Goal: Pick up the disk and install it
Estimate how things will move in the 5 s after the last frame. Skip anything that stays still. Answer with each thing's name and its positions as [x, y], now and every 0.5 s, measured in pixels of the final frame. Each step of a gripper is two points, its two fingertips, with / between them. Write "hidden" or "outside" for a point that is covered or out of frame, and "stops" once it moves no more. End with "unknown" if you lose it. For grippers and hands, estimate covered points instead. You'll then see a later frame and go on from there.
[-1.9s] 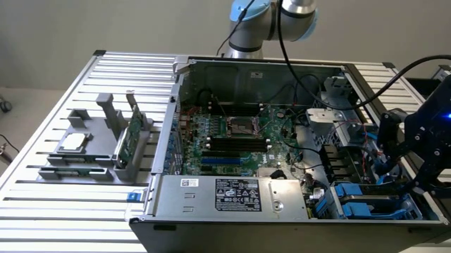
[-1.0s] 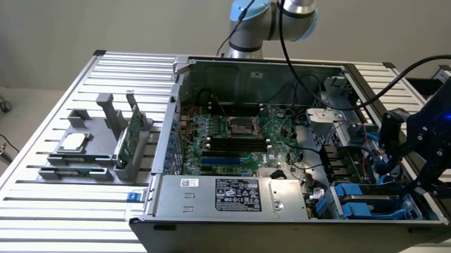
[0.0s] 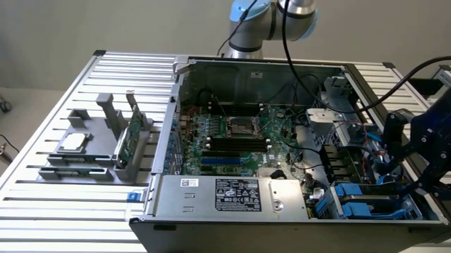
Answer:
black robot gripper: [377, 171]/[393, 193] [376, 169]/[388, 190] [376, 169]/[388, 190] [376, 170]/[389, 191] [377, 170]/[391, 192] [378, 171]/[391, 192] [381, 175]/[391, 191] [383, 179]/[390, 190] stops

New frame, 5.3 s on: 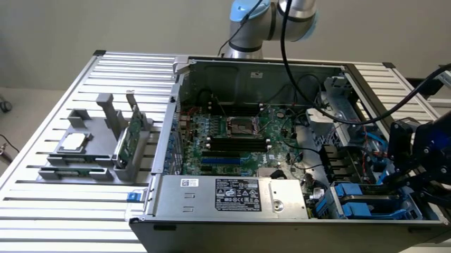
black robot gripper: [381, 181]/[385, 188] [381, 181]/[384, 188] [380, 180]/[383, 187] [378, 181]/[381, 188] [373, 183]/[378, 190] [370, 182]/[375, 189] [368, 181]/[372, 188] [366, 180]/[371, 187] stops

